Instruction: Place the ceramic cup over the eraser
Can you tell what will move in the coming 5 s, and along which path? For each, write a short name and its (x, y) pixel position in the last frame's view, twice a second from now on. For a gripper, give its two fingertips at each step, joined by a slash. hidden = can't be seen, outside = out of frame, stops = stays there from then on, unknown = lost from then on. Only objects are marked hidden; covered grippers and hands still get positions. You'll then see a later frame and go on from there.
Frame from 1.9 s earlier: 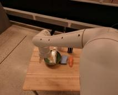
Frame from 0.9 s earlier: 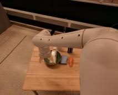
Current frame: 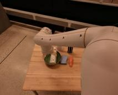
robot's right gripper: (44, 59)/(55, 56) (48, 48)/(58, 42) (48, 50)/(57, 44) (53, 50)/(60, 43) (56, 44)/(63, 36) (56, 43)/(63, 36) (58, 39)/(65, 33) (57, 40)/(64, 35) (58, 40)/(65, 35) (57, 41)/(63, 36) (57, 42)/(63, 38)

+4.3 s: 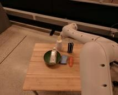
white ceramic cup: (59, 45) (59, 45) (59, 45) (60, 45) (60, 42) (59, 37) (58, 32) (57, 29) (57, 28) (57, 30) (57, 32)
robot's right gripper: (57, 40)/(64, 35) (57, 41)/(63, 37) (56, 44)/(62, 40) (57, 44)/(61, 41) (59, 42)/(59, 42) (57, 38)/(58, 38) (57, 31)/(57, 30) (56, 25)/(56, 25) (56, 26)/(56, 25) (56, 27)/(57, 26) (56, 28)/(57, 28)

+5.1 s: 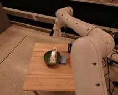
white ceramic cup: (57, 33) (62, 35) (66, 38) (69, 39) (70, 38) (71, 37) (74, 37) (76, 37) (74, 38) (73, 39) (72, 39)
robot's right gripper: (57, 29)/(58, 29) (63, 32)/(64, 32) (68, 35)/(68, 35) (67, 35)/(68, 35) (71, 32)/(71, 32) (72, 34)/(73, 34) (76, 33)/(77, 33) (76, 33)/(77, 33) (74, 34)/(75, 34) (73, 35)/(74, 35) (73, 36)/(73, 36)

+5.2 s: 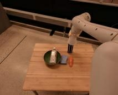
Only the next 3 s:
white ceramic cup: (72, 40) (71, 40) (71, 41) (71, 42) (71, 43) (72, 45) (72, 45)
robot's right gripper: (73, 36)/(73, 36) (72, 37)/(72, 37) (72, 38)/(73, 38) (71, 38)/(72, 38) (71, 40)/(72, 40) (73, 41)/(73, 41) (73, 41)/(73, 41)

